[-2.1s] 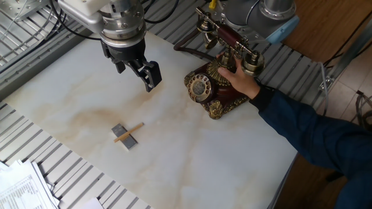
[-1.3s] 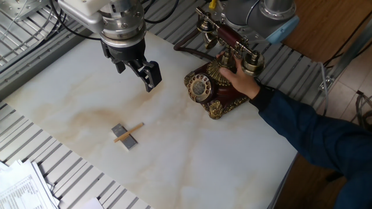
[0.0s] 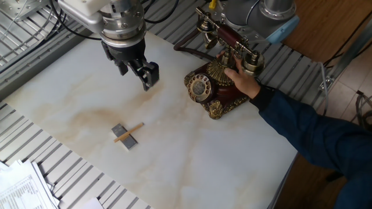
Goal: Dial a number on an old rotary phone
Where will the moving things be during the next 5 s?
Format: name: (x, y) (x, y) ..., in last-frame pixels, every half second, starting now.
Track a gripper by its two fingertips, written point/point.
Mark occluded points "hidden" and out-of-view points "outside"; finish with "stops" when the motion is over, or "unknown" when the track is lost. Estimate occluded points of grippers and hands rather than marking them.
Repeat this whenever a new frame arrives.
gripper: (137, 81)/(137, 81) (136, 70)/(135, 70) (133, 73)/(133, 73) (134, 81)/(134, 81) (135, 86)/(135, 86) (135, 86)/(135, 86) (140, 88)/(140, 88) (134, 99)/(134, 99) (133, 101)/(133, 101) (125, 106)/(120, 100) (116, 120)/(108, 112)

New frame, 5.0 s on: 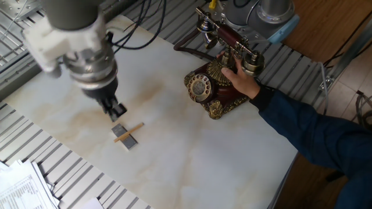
gripper: (116, 120)/(108, 112) (113, 133)/(106, 125) (115, 139)/(108, 131) (117, 141)/(111, 133) (120, 143)/(114, 135) (121, 144)/(114, 137) (119, 147)/(113, 139) (119, 147)/(113, 140) (119, 147)/(114, 140) (118, 144)/(116, 141) (116, 143)/(116, 142)

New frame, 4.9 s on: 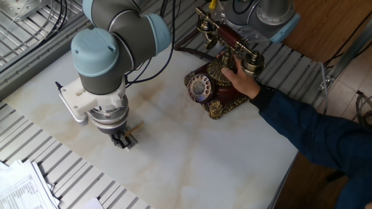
wooden stick: (129, 132) (123, 128) (114, 119) (120, 111) (139, 103) (156, 100) (160, 98) (162, 97) (169, 95) (175, 93) (180, 89)
gripper: (117, 143)/(117, 142) (110, 140)/(110, 140) (98, 132)/(98, 132) (100, 122)/(100, 122) (122, 115)/(122, 115) (136, 109)/(136, 108) (147, 106)/(147, 106) (149, 107)/(148, 107) (154, 105)/(154, 105) (162, 101)/(162, 101) (166, 98)/(166, 98)

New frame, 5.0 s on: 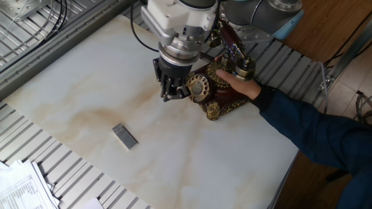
wooden stick: (180, 89) (185, 88) (187, 87) (189, 85) (191, 85) (197, 82) (197, 82) (196, 83) (194, 84) (193, 86) (194, 87)
gripper: (166, 98)/(166, 98) (170, 96)/(170, 95) (173, 95)/(173, 95) (176, 93)/(176, 93) (179, 93)/(179, 93) (184, 90)/(184, 90) (184, 90)/(183, 90) (183, 90)/(182, 90) (181, 91)/(181, 91) (180, 94)/(180, 94) (181, 96)/(180, 96)

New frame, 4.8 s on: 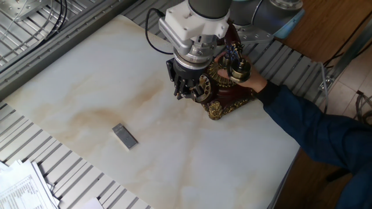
wooden stick: (193, 88) (194, 86) (195, 85) (196, 86) (197, 87) (199, 84) (203, 86) (202, 88) (201, 90) (199, 93) (198, 95)
gripper: (180, 96)/(179, 96) (182, 94)/(182, 94) (182, 92)/(182, 92) (182, 94)/(181, 94) (184, 93)/(184, 93) (188, 89)/(188, 89) (194, 91)/(194, 91) (195, 96)/(195, 95) (193, 98)/(193, 98) (192, 100)/(192, 100) (190, 103)/(189, 102)

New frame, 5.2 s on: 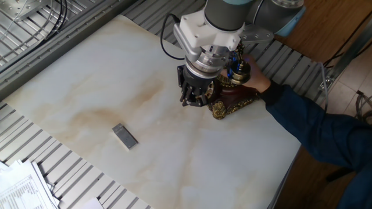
wooden stick: (198, 95) (198, 97) (198, 98) (198, 98) (199, 96) (199, 92) (199, 83) (198, 81) (189, 86) (182, 90) (180, 95)
gripper: (189, 104)/(189, 103) (189, 106)/(189, 105) (187, 107)/(187, 107) (186, 107)/(186, 106) (187, 103)/(187, 103) (187, 99)/(187, 99) (188, 90)/(187, 89) (187, 84)/(187, 84) (182, 86)/(182, 86) (167, 99)/(166, 98) (168, 101)/(167, 101)

